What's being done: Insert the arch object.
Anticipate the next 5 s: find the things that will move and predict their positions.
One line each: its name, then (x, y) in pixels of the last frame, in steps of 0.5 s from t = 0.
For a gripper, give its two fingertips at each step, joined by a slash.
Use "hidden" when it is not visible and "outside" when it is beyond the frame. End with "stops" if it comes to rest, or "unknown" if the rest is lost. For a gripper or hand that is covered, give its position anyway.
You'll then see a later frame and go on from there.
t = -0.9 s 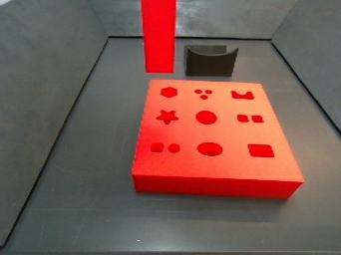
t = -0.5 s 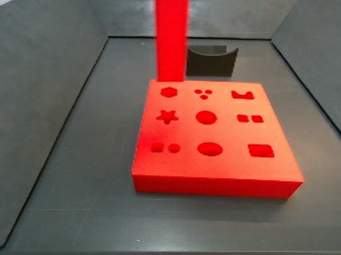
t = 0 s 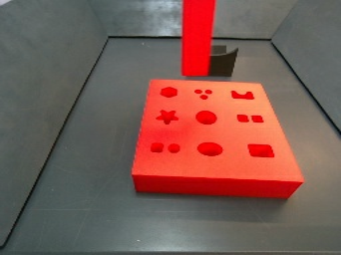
red arch peg: (198, 27) (222, 27) (242, 32) (258, 35) (269, 40) (259, 50) (253, 56) (242, 61) (240, 66) (235, 74) (233, 80)
red block with shaped holes: (211, 133) (211, 133) (211, 133) (211, 133) (211, 133) (211, 133) (210, 133) (205, 131) (201, 132) (199, 132) (198, 132)
gripper: outside outside outside outside/(248, 4) (288, 9)/(262, 13) (275, 23)/(250, 25) (270, 28)/(245, 30) (255, 38)/(232, 39) (253, 44)/(231, 45) (249, 53)/(227, 53) (247, 60)/(225, 60)

